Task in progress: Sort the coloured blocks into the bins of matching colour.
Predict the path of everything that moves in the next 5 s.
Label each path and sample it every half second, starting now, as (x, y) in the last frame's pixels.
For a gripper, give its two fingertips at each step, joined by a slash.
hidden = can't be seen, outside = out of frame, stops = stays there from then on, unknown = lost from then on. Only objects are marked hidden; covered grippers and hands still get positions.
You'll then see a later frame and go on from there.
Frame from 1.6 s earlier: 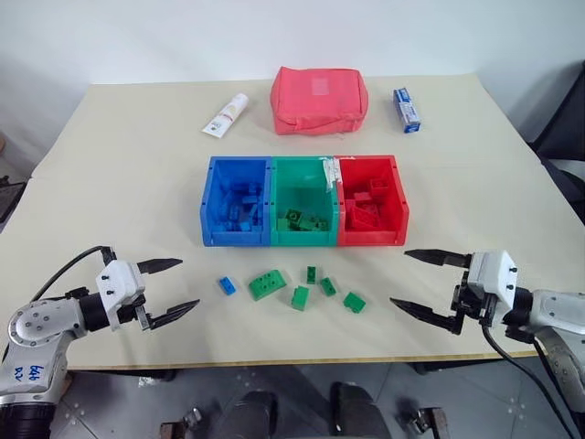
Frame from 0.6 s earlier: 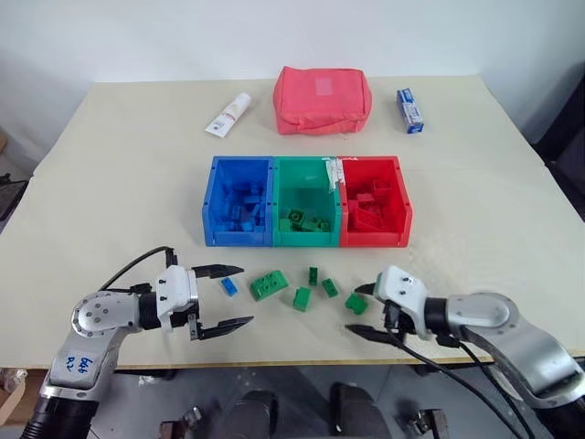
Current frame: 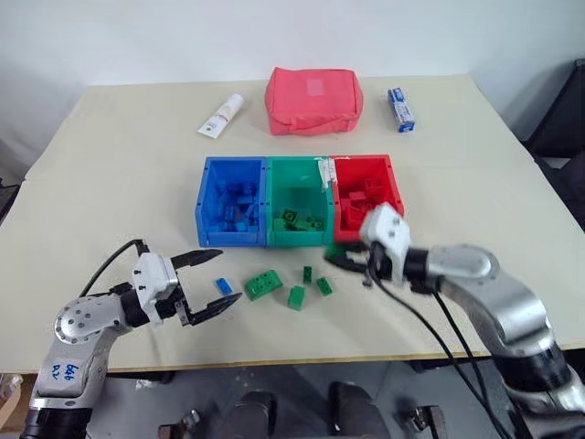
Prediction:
green square block: (335, 252) (315, 226) (296, 200) (293, 195) (292, 195) (289, 195) stops
small green block: (324, 286) (323, 286) (322, 285) (323, 286) (315, 293) (316, 228) (304, 197) stops
small dark green block: (307, 274) (306, 274) (305, 274) (306, 275) (305, 275) (303, 275) (303, 275) (303, 275) (304, 271) (304, 247) (303, 223)
green square block: (296, 297) (295, 297) (294, 297) (295, 298) (294, 299) (292, 298) (292, 298) (292, 298) (293, 292) (291, 264) (290, 235)
left gripper: (223, 252)/(242, 293) (227, 259)/(243, 303) (231, 267)/(243, 313) (238, 268)/(246, 315) (232, 273)/(241, 318) (216, 257)/(234, 296) (215, 256)/(235, 297) (219, 262)/(235, 305) (220, 263)/(234, 308) (214, 257)/(232, 299) (209, 251)/(229, 291)
right gripper: (331, 244)/(324, 257) (358, 248)/(349, 273) (385, 252)/(373, 289) (335, 271)/(331, 315) (320, 287)/(319, 299) (324, 222)/(319, 234) (319, 213)/(315, 235) (330, 238)/(327, 272) (323, 246)/(320, 286) (313, 228)/(310, 261) (304, 210)/(300, 237)

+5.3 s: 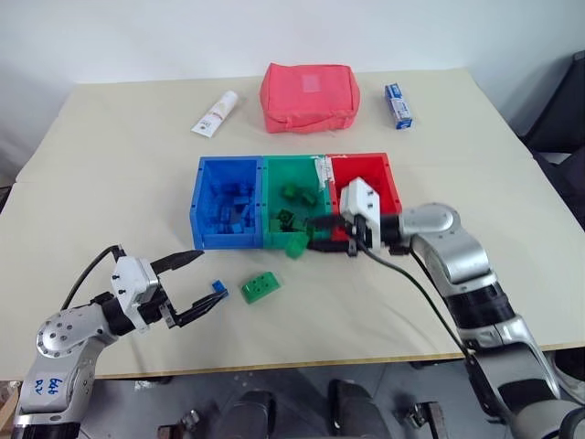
small dark green block: (309, 230) (313, 248) (316, 266) (319, 281) (317, 265) (293, 203) (295, 198) (296, 199) (296, 199) (295, 198) (293, 195)
green square block: (296, 244) (299, 266) (301, 288) (303, 305) (303, 305) (301, 306) (304, 306) (305, 306) (306, 305) (302, 270) (293, 217)
left gripper: (205, 252)/(228, 290) (213, 255)/(233, 295) (220, 259)/(239, 301) (227, 262)/(243, 305) (222, 258)/(239, 301) (198, 248)/(223, 285) (202, 261)/(219, 303) (214, 271)/(227, 316) (225, 281)/(234, 330) (220, 271)/(234, 315) (209, 251)/(231, 290)
right gripper: (306, 221)/(304, 245) (312, 235)/(309, 263) (317, 249)/(314, 280) (317, 262)/(314, 295) (310, 257)/(307, 274) (294, 178)/(281, 203) (358, 234)/(353, 279) (330, 260)/(326, 297) (301, 287)/(299, 316) (300, 254)/(296, 281) (305, 186)/(295, 223)

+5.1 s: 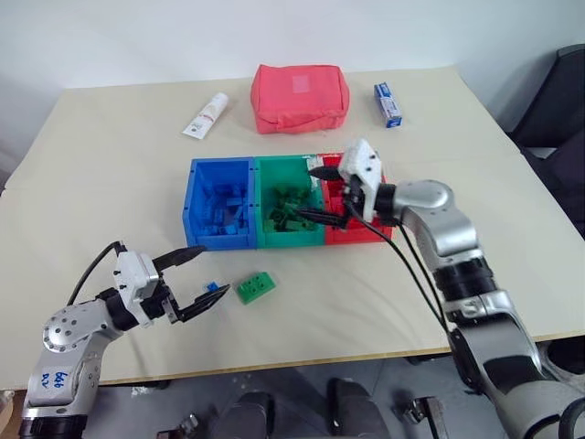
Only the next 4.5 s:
green square block: (281, 192) (279, 191) (287, 189) (292, 190) hidden (284, 191) (294, 192) stops
small green block: (303, 195) (302, 194) (310, 192) (315, 193) hidden hidden hidden hidden hidden hidden
small dark green block: (292, 195) (292, 195) (300, 195) (304, 195) hidden hidden hidden hidden hidden hidden
green square block: (291, 207) (290, 207) (297, 206) (302, 206) (301, 208) (296, 209) (304, 211) stops
large green block: (255, 287) (255, 287) (261, 285) (269, 280) (313, 176) (301, 196) (311, 196) stops
small blue block: (215, 291) (215, 291) hidden hidden (225, 286) (220, 288) (228, 285) (222, 287) (224, 282) (231, 203)
left gripper: (207, 247)/(230, 284) (172, 263)/(187, 304) (256, 264)/(273, 303) (265, 262)/(280, 288) (304, 166)/(327, 185) (250, 196)/(269, 236) (154, 262)/(176, 297) (213, 271)/(233, 304) (231, 273)/(243, 290) (233, 193)/(249, 204)
right gripper: (306, 172)/(294, 211) (376, 259)/(376, 307) (370, 275)/(369, 330) (370, 271)/(362, 323) (398, 216)/(368, 255) (378, 222)/(357, 268) (331, 257)/(333, 310) (343, 267)/(345, 319) (347, 264)/(345, 314) (370, 226)/(353, 270)

